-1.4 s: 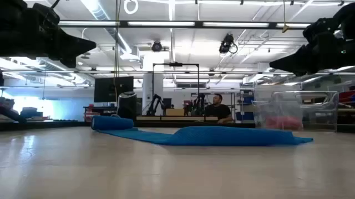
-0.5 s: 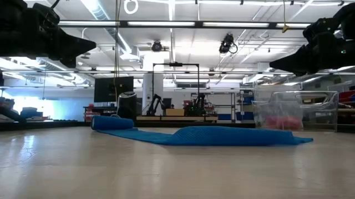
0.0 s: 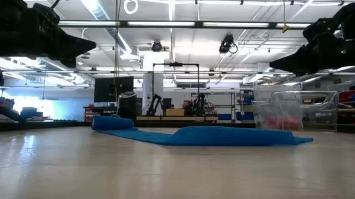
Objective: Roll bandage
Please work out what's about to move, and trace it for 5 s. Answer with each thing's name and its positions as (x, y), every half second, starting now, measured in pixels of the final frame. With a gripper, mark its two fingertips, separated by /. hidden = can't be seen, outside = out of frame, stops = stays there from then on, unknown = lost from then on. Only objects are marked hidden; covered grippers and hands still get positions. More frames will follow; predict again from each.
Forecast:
blue bandage: (199, 135) (199, 135) (199, 135) (199, 135) (199, 135) (208, 132) (220, 128) (230, 126) (231, 135) (232, 144) (233, 151)
robot's left gripper: (95, 46)/(95, 45) (95, 46)/(95, 45) (95, 46)/(95, 45) (95, 46)/(95, 45) (95, 46)/(95, 45) (95, 46)/(95, 45) (95, 46)/(95, 45) (95, 46)/(95, 45) (95, 45)/(95, 44) (96, 43)/(95, 43) (94, 29)/(94, 28)
robot's right gripper: (270, 67)/(270, 67) (269, 56)/(269, 56) (273, 42)/(272, 44) (263, 76)/(261, 80) (263, 119)/(262, 121) (262, 135)/(262, 136) (256, 116)/(256, 116) (274, 69)/(274, 69) outside outside (269, 86)/(262, 92)

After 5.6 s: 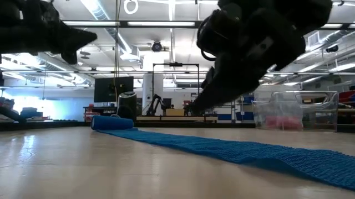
robot's left gripper: (97, 39)/(97, 38) (103, 69)/(103, 67) (109, 77)/(109, 73) (103, 105)/(108, 99) (105, 74)/(105, 61) (80, 78)/(80, 78) (84, 95)/(86, 94) (89, 114)/(94, 112) (92, 122)/(98, 120) (94, 124)/(100, 123) (106, 112)/(106, 112)
robot's right gripper: (192, 105)/(192, 105) (205, 80)/(205, 80) (211, 81)/(210, 82) (210, 84)/(209, 84) (210, 85)/(209, 85) (210, 86)/(210, 86) (209, 85)/(209, 85) stops

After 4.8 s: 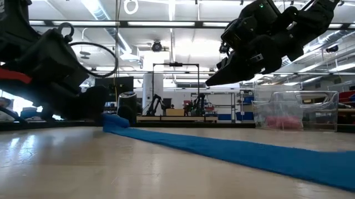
blue bandage: (236, 152) (228, 148) (222, 146) (222, 146) (221, 146) (229, 134) (241, 106) (209, 83) (177, 61) (170, 58) (174, 43)
robot's left gripper: (102, 119)/(103, 118) (119, 98)/(119, 99) (141, 88)/(141, 88) (138, 96)/(138, 96) (138, 95)/(138, 95) (140, 92)/(140, 92) (140, 93)/(141, 93) (139, 97)/(139, 97) (139, 99)/(139, 99) (141, 101)/(141, 101) (155, 71)/(155, 71)
robot's right gripper: (207, 83)/(206, 83) (230, 81)/(226, 82) (311, 66)/(299, 68) outside outside (353, 158)/(351, 158) outside outside outside outside outside

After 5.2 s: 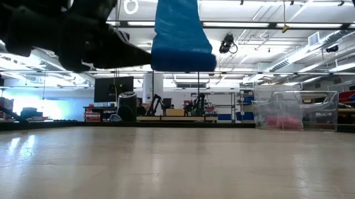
blue bandage: (180, 34) (179, 17) (178, 20) (178, 48) (171, 62) (168, 62) (166, 61) (162, 61) (161, 55) (159, 43) (154, 25)
robot's left gripper: (157, 58)/(157, 58) outside outside outside outside outside outside outside outside outside outside
robot's right gripper: outside (174, 4)/(174, 4) (170, 30)/(170, 30) (169, 29)/(171, 26) outside/(190, 1) (205, 42)/(204, 45) (214, 64)/(211, 68) (207, 80)/(204, 85) (183, 94)/(182, 99) (164, 96)/(164, 100) (165, 83)/(165, 83)

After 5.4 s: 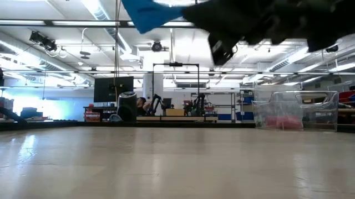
blue bandage: (150, 10) (148, 23) (150, 31) (155, 29) (158, 20) (161, 10) (162, 12) (157, 36) (156, 69) (167, 52) (177, 38)
robot's left gripper: outside (123, 30)/(123, 30) (127, 49)/(127, 49) (132, 49)/(131, 49) outside outside outside outside outside outside outside
robot's right gripper: (186, 11)/(186, 11) outside outside outside outside outside (162, 22)/(163, 23) (161, 18)/(164, 23) (203, 40)/(203, 44) (219, 35)/(214, 46) (200, 38)/(198, 54)

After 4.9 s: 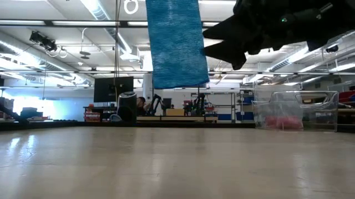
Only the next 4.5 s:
blue bandage: (176, 39) (179, 34) (176, 25) (169, 14) (164, 6) (178, 15) (185, 20) (190, 21) (194, 20) (195, 17)
robot's left gripper: outside outside outside outside (146, 0)/(146, 0) (160, 19)/(160, 19) (167, 22)/(167, 22) (170, 24)/(170, 24) (174, 23)/(174, 23) (176, 11)/(176, 11)
robot's right gripper: (203, 36)/(200, 52) (197, 31)/(193, 48) (183, 31)/(183, 32) outside outside outside outside outside outside outside

